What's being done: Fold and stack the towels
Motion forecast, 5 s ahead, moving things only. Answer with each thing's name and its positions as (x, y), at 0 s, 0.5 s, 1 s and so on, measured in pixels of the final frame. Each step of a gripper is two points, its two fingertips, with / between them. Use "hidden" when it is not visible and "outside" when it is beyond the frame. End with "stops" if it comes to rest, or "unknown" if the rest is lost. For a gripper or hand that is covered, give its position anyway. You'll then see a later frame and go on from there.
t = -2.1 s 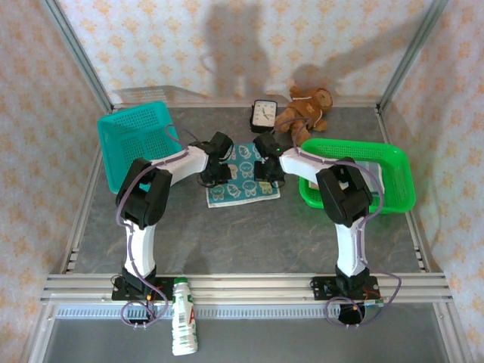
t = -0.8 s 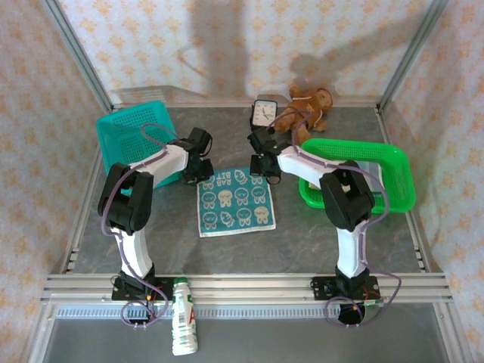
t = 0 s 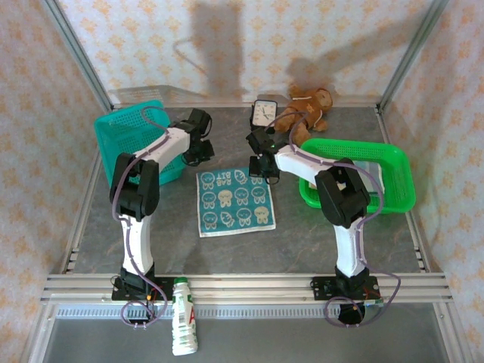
teal towel with rabbit pattern: (235, 201) (235, 201) (235, 201) (234, 200) (234, 200) (234, 200) (234, 199) (234, 199) (236, 182) (236, 187) (235, 191)
robot's left gripper: (203, 160)/(204, 160) (185, 172)/(186, 171) (199, 181)/(200, 180) (199, 179)/(200, 179) (194, 171)/(201, 168) (195, 175)/(201, 173) (196, 174)/(200, 173) (199, 172)/(199, 172) (200, 153)/(201, 153) (197, 161)/(197, 161) (193, 198)/(205, 194)
robot's right gripper: (260, 172)/(260, 172) (261, 173)/(261, 173) (265, 164)/(265, 164) (266, 168)/(266, 168) (267, 162)/(272, 163) (265, 167)/(270, 168) (266, 167)/(267, 167) (267, 165)/(267, 165) (272, 149)/(272, 149) (272, 159)/(272, 159) (268, 188)/(277, 190)

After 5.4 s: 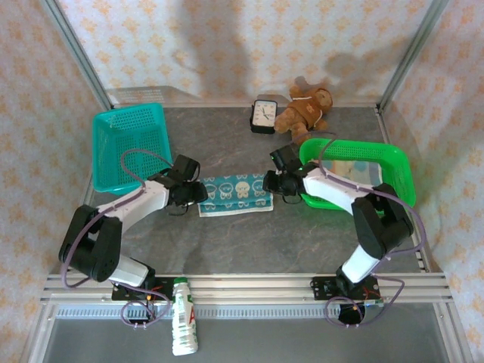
teal towel with rabbit pattern: (235, 194) (235, 194) (235, 194) (235, 197) (236, 200) (236, 203) (235, 205) (235, 207) (231, 209) (227, 209) (226, 209)
robot's left gripper: (194, 198)/(203, 196) (198, 194)/(204, 192) (200, 197)/(200, 197) (196, 201)/(196, 201) (198, 210)/(198, 210) (202, 215)/(202, 215) (200, 229)/(201, 228) (195, 218)/(206, 214) (194, 219)/(201, 217) (190, 219)/(196, 217) (191, 219)/(196, 217)
robot's right gripper: (267, 186)/(275, 187) (268, 189)/(274, 191) (271, 192)/(271, 192) (272, 191)/(272, 191) (273, 193)/(273, 193) (276, 196)/(276, 196) (273, 206)/(274, 206) (267, 201)/(277, 203) (259, 192)/(272, 194) (247, 200)/(260, 201) (249, 201)/(262, 201)

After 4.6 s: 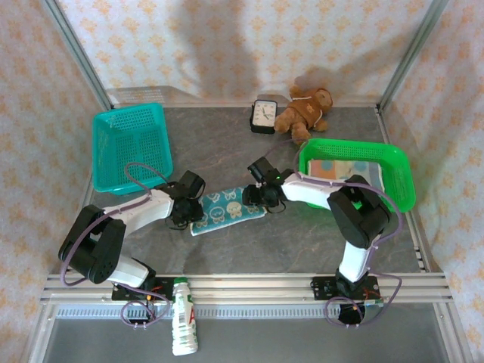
teal towel with rabbit pattern: (226, 209) (226, 209) (227, 209) (227, 209) (239, 202) (268, 186) (295, 173) (315, 163) (324, 164) (332, 166) (340, 172)
robot's left gripper: (190, 219)/(196, 217) (191, 219)/(196, 217) (191, 219)/(197, 217) (192, 219)/(199, 217) (185, 210)/(206, 202) (184, 196)/(209, 186) (183, 194)/(208, 184) (182, 193)/(208, 183) (180, 196)/(205, 186) stops
robot's right gripper: (247, 201)/(260, 201) (251, 201)/(264, 201) (251, 202)/(265, 201) (254, 202)/(258, 202) (267, 197)/(267, 197) (290, 168)/(290, 168) (319, 160)/(319, 160) (348, 155)/(348, 155) (359, 156)/(359, 156) stops

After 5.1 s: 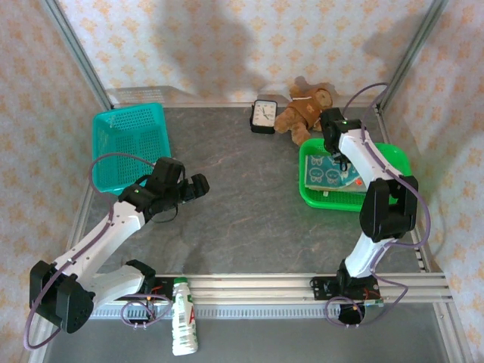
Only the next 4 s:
teal plastic basket: (132, 147) (132, 147) (132, 147) (132, 147) (132, 147) (132, 147) (132, 147) (129, 144) (125, 138)
robot's left gripper: (179, 196)/(203, 185) (179, 197)/(203, 187) (179, 198)/(203, 187) (179, 198)/(203, 187) (179, 198)/(203, 187) (177, 196)/(201, 186) (145, 189)/(173, 180) (123, 182)/(151, 174) (134, 173)/(161, 168)
robot's right gripper: (362, 158)/(362, 158) (365, 151)/(365, 151) (367, 151)/(367, 151) (367, 155)/(367, 155) (363, 159)/(363, 159) (355, 157)/(379, 158) (337, 165)/(365, 174) (331, 171)/(357, 177) (329, 168)/(354, 174)

